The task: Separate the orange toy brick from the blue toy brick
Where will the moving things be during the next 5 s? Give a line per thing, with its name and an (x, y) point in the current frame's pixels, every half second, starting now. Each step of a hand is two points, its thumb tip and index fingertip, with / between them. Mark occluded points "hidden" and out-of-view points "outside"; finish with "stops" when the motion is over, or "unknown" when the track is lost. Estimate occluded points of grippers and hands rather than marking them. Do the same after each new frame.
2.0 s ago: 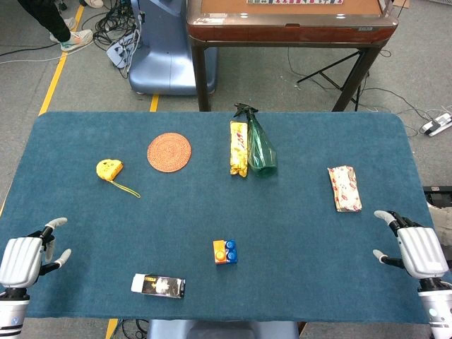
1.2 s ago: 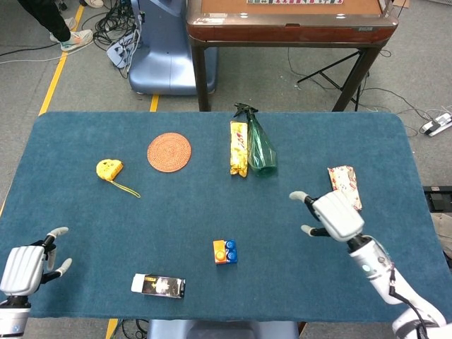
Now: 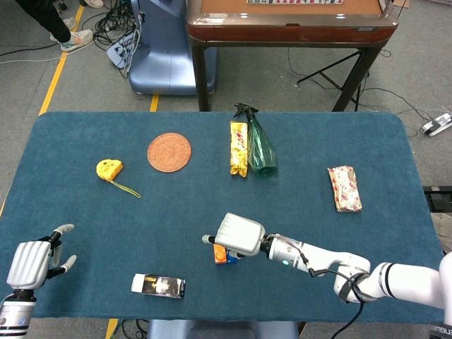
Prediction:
orange toy brick: (220, 251) (220, 251) (220, 251) (218, 251) (217, 252) (217, 252) (217, 252) (217, 252) (217, 251) (223, 241) (237, 209)
blue toy brick: (226, 252) (226, 252) (226, 252) (225, 253) (223, 254) (223, 254) (223, 254) (223, 254) (223, 254) (226, 245) (237, 213)
left robot hand: (75, 257)/(73, 227) (76, 258)/(75, 228) (77, 260)/(76, 230) (78, 261)/(78, 232) (80, 263)/(79, 233) (81, 263)/(81, 234) (83, 264)/(82, 234) (83, 264)/(82, 235) (84, 264)/(83, 234) (90, 257)/(89, 227) (116, 236)/(114, 203)
right robot hand: (230, 254)/(203, 240) (230, 258)/(204, 246) (232, 259)/(199, 245) (230, 261)/(196, 246) (222, 263)/(187, 248) (223, 265)/(189, 250) (226, 261)/(198, 248) (223, 258)/(200, 248) (224, 257)/(205, 248) (228, 246)/(214, 237) (243, 214)/(232, 201)

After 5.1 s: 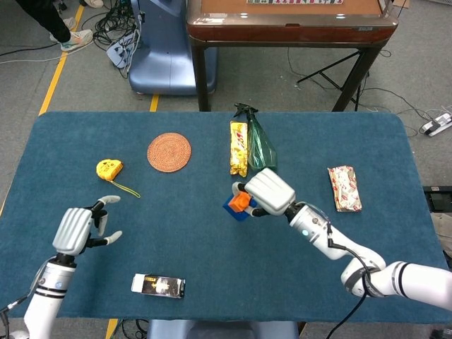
orange toy brick: (240, 202) (244, 175) (234, 162) (216, 161) (203, 165) (198, 170) (197, 172) (196, 174) (196, 175) (197, 175) (207, 176)
blue toy brick: (239, 207) (240, 181) (227, 169) (209, 169) (197, 173) (192, 178) (191, 182) (192, 186) (191, 186) (190, 187) (191, 193)
left robot hand: (121, 232)/(119, 198) (156, 213)/(151, 173) (179, 203)/(169, 158) (187, 198)/(173, 155) (188, 196)/(174, 156) (189, 196)/(179, 160) (190, 197)/(183, 168) (193, 198)/(184, 173) (193, 199)/(184, 174) (192, 200)/(183, 175) (192, 207)/(185, 181)
right robot hand: (246, 208)/(236, 194) (249, 183)/(242, 167) (237, 170)/(234, 153) (218, 169)/(217, 153) (206, 173)/(205, 157) (201, 177)/(199, 161) (199, 179)/(198, 164) (196, 182)/(196, 166) (196, 182)/(196, 167) (197, 182)/(196, 167) (207, 184)/(206, 168)

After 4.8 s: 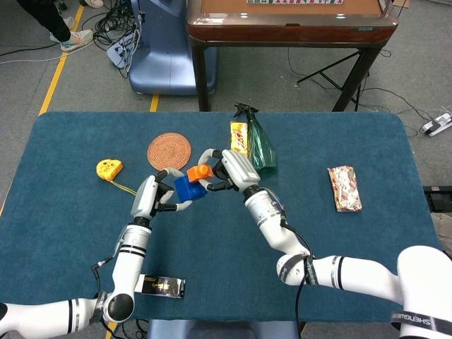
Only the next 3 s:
orange toy brick: (200, 173) (220, 183) (245, 184) (255, 189) stops
blue toy brick: (190, 188) (193, 204) (210, 222) (220, 219) (217, 218) stops
left robot hand: (191, 201)/(183, 176) (193, 217)/(189, 192) (192, 221)/(185, 177) (166, 222)/(158, 176) (116, 226)/(103, 187) (82, 242)/(69, 200) (62, 250)/(57, 208)
right robot hand: (201, 180)/(199, 165) (220, 191)/(219, 175) (242, 203)/(233, 170) (282, 206)/(275, 179) (339, 217)/(336, 193) (374, 232)/(374, 207) (394, 240)/(398, 214)

